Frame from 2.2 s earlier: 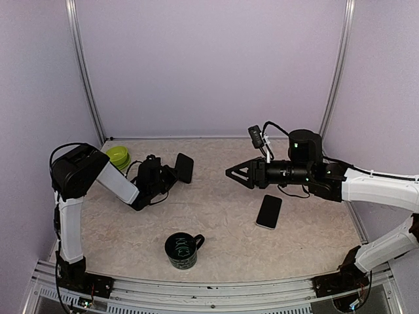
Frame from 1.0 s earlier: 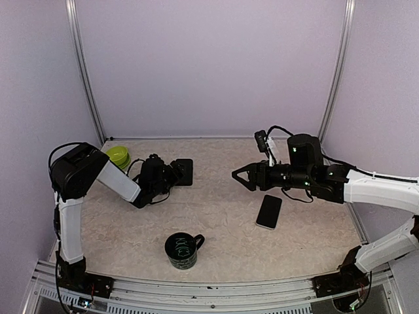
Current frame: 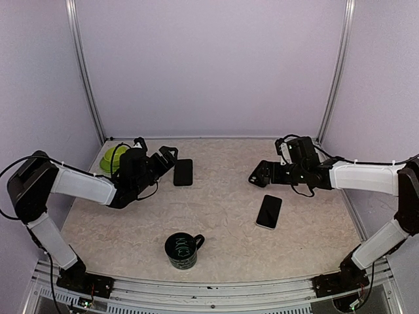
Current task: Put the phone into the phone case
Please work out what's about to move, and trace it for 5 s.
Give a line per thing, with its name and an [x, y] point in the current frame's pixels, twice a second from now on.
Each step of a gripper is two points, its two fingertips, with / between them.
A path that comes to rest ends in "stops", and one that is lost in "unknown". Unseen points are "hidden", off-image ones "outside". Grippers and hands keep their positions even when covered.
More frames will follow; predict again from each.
black phone with silver edge: [269, 211] [269, 211] [269, 211] [267, 211] [256, 209] [247, 208] [243, 209] [242, 207] [238, 197] [231, 192] [226, 195]
robot's left gripper: [161, 164]/[176, 150] [153, 168]/[173, 156] [152, 174]/[175, 164] [151, 174]/[175, 165] [151, 175]/[175, 166] [150, 176]/[174, 167] [150, 176]/[174, 167] [155, 174]/[178, 165] [175, 167]/[193, 162] [200, 176]/[211, 173] [211, 185]/[218, 183]
robot's right gripper: [258, 173]/[277, 174] [257, 200]/[279, 200] [256, 207]/[279, 208] [254, 213]/[279, 213] [244, 211]/[266, 207] [237, 213]/[254, 206] [235, 215]/[250, 205] [237, 216]/[251, 205] [234, 207]/[248, 194] [229, 204]/[242, 186] [224, 210]/[235, 189]

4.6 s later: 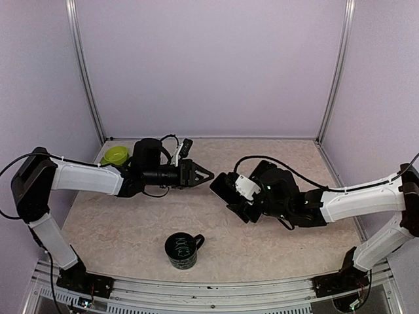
black phone with silver edge: [229, 192] [225, 197] [221, 201] [220, 201] [218, 199] [208, 187] [201, 179] [196, 177] stops
robot's left gripper: [203, 179]/[213, 176] [213, 187]/[219, 184] [217, 191]/[221, 190] [218, 191]/[219, 191] [216, 190]/[217, 190] [199, 176]/[200, 176] [192, 173]/[192, 173] [186, 170]/[187, 169] [186, 169]/[187, 169] [185, 170]/[186, 169] [183, 172]/[185, 172]
robot's right gripper: [228, 206]/[240, 187] [224, 211]/[234, 190] [222, 213]/[232, 192] [221, 212]/[231, 191] [221, 211]/[234, 184] [233, 179]/[255, 157] [259, 152]/[279, 148] [264, 179]/[280, 180] [262, 179]/[277, 181] [264, 181]/[272, 181] [266, 180]/[268, 180]

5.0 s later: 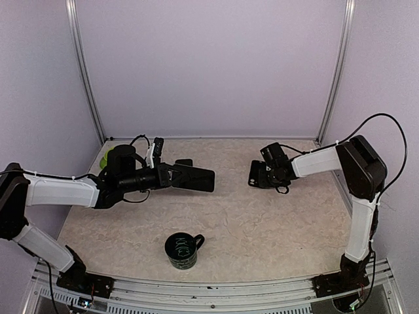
black phone with silver edge: [193, 178] [192, 177] [190, 177] [189, 180] [191, 184] [192, 186] [196, 186] [204, 189] [210, 194] [213, 194] [216, 191]
black case with camera cutout: [259, 174] [246, 177] [233, 185] [225, 203] [224, 205] [224, 205] [225, 205] [225, 205] [224, 204] stops
robot's left gripper: [184, 172]/[185, 172] [182, 171]/[183, 171] [181, 171]/[182, 171] [180, 174]/[181, 173] [182, 178]/[183, 178] [183, 179]/[184, 179] [187, 179]/[188, 179] [201, 182]/[202, 182] [204, 191]/[205, 190] [205, 187]/[206, 186] [209, 185]/[210, 184]
robot's right gripper: [266, 181]/[268, 181] [260, 181]/[260, 181] [243, 185]/[243, 185] [238, 197]/[238, 197] [238, 198]/[238, 197] [238, 199]/[244, 191] [236, 216]/[246, 201] [242, 221]/[255, 205] [241, 215]/[257, 200] [244, 212]/[262, 197] [245, 204]/[263, 200]

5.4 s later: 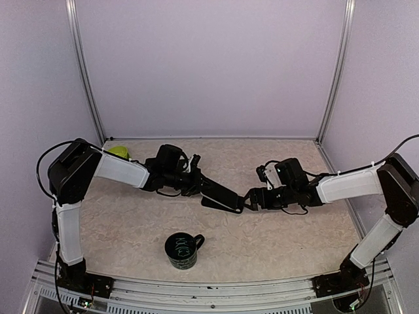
robot's left gripper: [212, 187]/[213, 186] [213, 189]/[214, 188] [214, 190]/[215, 189] [216, 192]/[217, 191] [217, 192]/[218, 191] [215, 194]/[216, 193] [213, 197]/[213, 195] [213, 189]/[214, 188] [218, 190]/[218, 188] stops
robot's right gripper: [242, 202]/[259, 202] [238, 205]/[254, 207] [232, 203]/[248, 206] [230, 202]/[245, 205] [228, 201]/[244, 204] [228, 200]/[243, 204] [234, 194]/[249, 199] [235, 196]/[248, 202] [228, 194]/[238, 202] [227, 193]/[233, 200] [228, 194]/[230, 198]

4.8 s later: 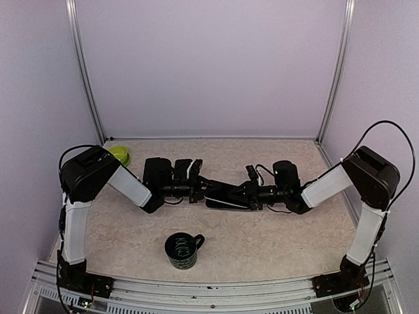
black phone with silver edge: [227, 194] [227, 191] [227, 191] [228, 190] [230, 191] [234, 195] [239, 200] [241, 202] [242, 204] stops
black case with camera cutout: [227, 199] [227, 195] [227, 194] [228, 192] [230, 192] [234, 196] [239, 200] [241, 203] [242, 204] stops
robot's left gripper: [220, 189]/[220, 188] [218, 186]/[219, 185] [218, 188]/[219, 184] [216, 184]/[217, 180] [212, 180]/[214, 177] [208, 176]/[210, 173] [215, 188]/[216, 186] [219, 194]/[219, 192] [219, 195]/[219, 194] stops
robot's right gripper: [228, 195]/[231, 200] [228, 192]/[230, 196] [229, 192]/[230, 194] [231, 190]/[231, 191] [233, 190]/[233, 191] [238, 195]/[238, 195] [243, 201]/[243, 200] [246, 204]/[246, 202] [247, 204]/[247, 203] stops

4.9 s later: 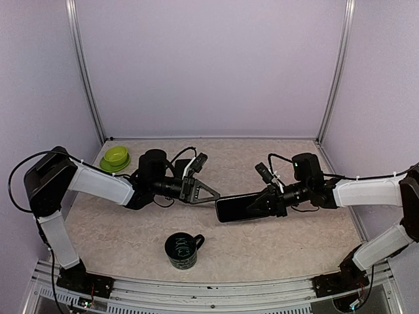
black phone with silver edge: [243, 207] [242, 206] [241, 207] [244, 202] [245, 191] [245, 181] [243, 183] [242, 187] [241, 189] [241, 192] [240, 195]
black case with camera cutout: [243, 207] [242, 206] [241, 207] [244, 202] [245, 191] [245, 181] [243, 183] [242, 187] [241, 189] [241, 192] [240, 195]
robot's left gripper: [219, 198]/[219, 198] [217, 199]/[218, 197] [217, 199]/[218, 198] [222, 208]/[222, 208] [216, 197]/[218, 197] [218, 195]/[220, 195] [219, 191]/[221, 191] [220, 193]/[221, 193] [217, 191]/[219, 190] [217, 188]/[218, 187] [210, 191]/[210, 191]
robot's right gripper: [247, 208]/[247, 206] [246, 207]/[246, 206] [246, 206]/[246, 205] [247, 200]/[248, 200] [249, 191]/[250, 190] [249, 182]/[249, 182] [247, 185]/[246, 184] [245, 189]/[245, 189] [245, 190]/[245, 189] [244, 191]/[244, 191] [244, 194]/[244, 194]

